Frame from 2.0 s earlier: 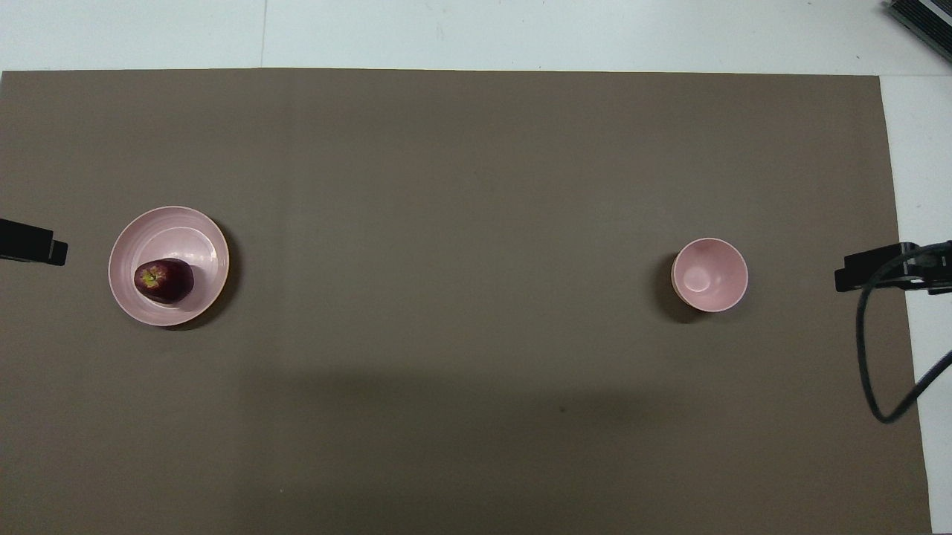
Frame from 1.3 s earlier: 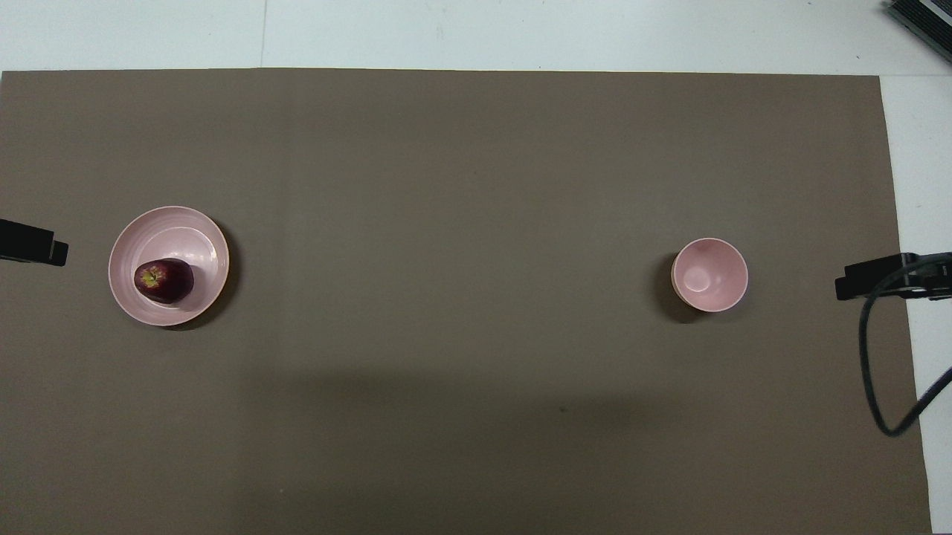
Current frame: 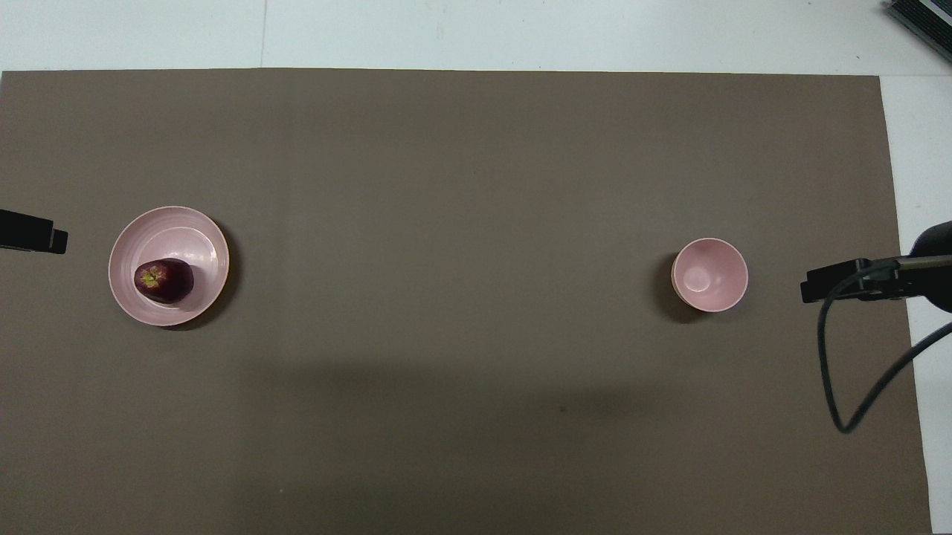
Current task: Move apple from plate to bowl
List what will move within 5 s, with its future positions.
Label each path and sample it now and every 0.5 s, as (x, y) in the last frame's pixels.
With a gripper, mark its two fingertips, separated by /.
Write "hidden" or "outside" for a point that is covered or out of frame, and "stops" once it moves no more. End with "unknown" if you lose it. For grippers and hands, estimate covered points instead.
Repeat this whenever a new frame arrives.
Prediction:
dark red apple: (164, 279) (164, 279) (164, 279) (164, 279) (164, 279) (163, 276) (163, 265) (196, 247) (282, 228) (351, 230) (378, 235)
robot's left gripper: (56, 242)/outside (110, 241)/(34, 235) (143, 248)/(78, 246) (178, 268)/(121, 267) (186, 274)/(133, 274) (180, 274)/(143, 273) (168, 261)/(130, 261) (203, 242)/(168, 244) (286, 213)/(254, 220) (363, 221)/(331, 227) (383, 222)/(349, 227)
robot's right gripper: (890, 290)/(808, 292) (801, 278)/(723, 281) (654, 255)/(589, 254) (586, 262)/(526, 257) (570, 276)/(512, 268) (554, 286)/(497, 275) (521, 285)/(469, 260) (460, 272)/(431, 217) (426, 271)/(418, 203) (407, 272)/(401, 205) (411, 271)/(406, 205)

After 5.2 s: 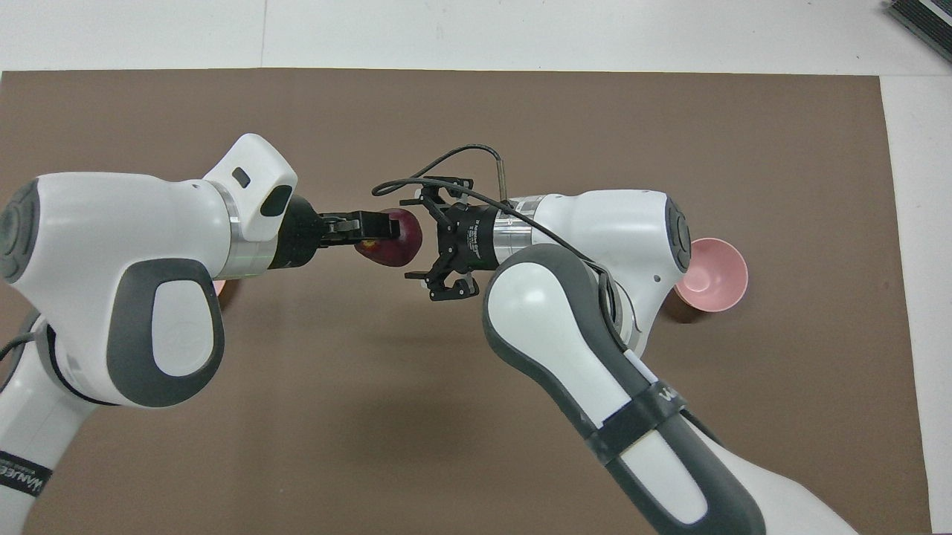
dark red apple: (388, 236) (405, 242) (407, 240) (410, 245) (454, 259) (553, 255) (666, 261) (708, 269) stops
robot's left gripper: (394, 225)/(360, 231) (415, 229)/(381, 235) (418, 227)/(376, 234) (408, 233)/(352, 237) (337, 228)/(279, 230) (263, 219)/(195, 211) (206, 216)/(126, 203) (145, 254)/(56, 241) (142, 255)/(60, 249) (115, 250)/(31, 244) (112, 252)/(25, 245)
robot's right gripper: (410, 272)/(405, 206) (405, 267)/(400, 213) (405, 264)/(400, 214) (407, 267)/(399, 220) (460, 273)/(438, 231) (566, 250)/(529, 228) (673, 251)/(632, 243) (730, 262)/(689, 256) (733, 267)/(694, 262) (728, 268)/(690, 263) (738, 263)/(684, 257)

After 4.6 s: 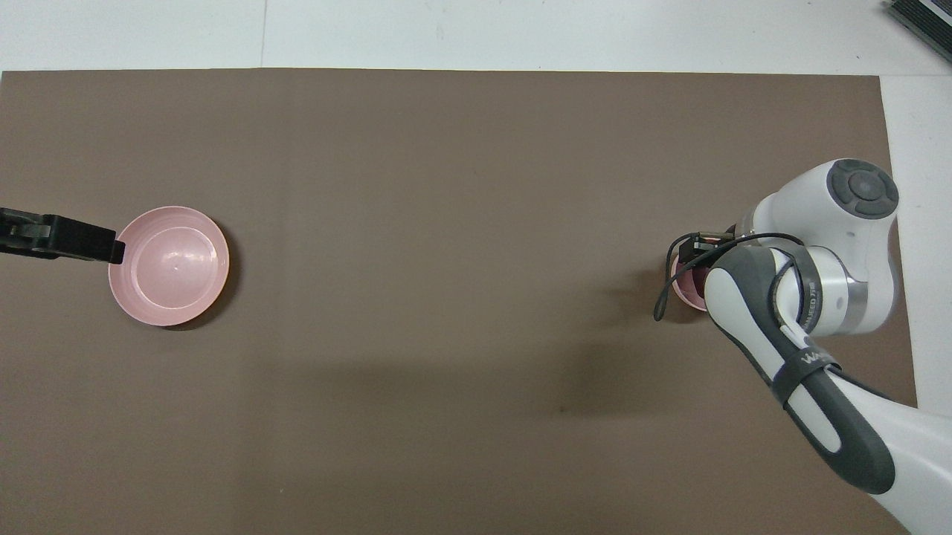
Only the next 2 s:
robot's right gripper: (730, 268)/(687, 263) (744, 259)/(688, 253) (820, 251)/(750, 243) (910, 279)/(822, 273) (904, 296)/(819, 292)

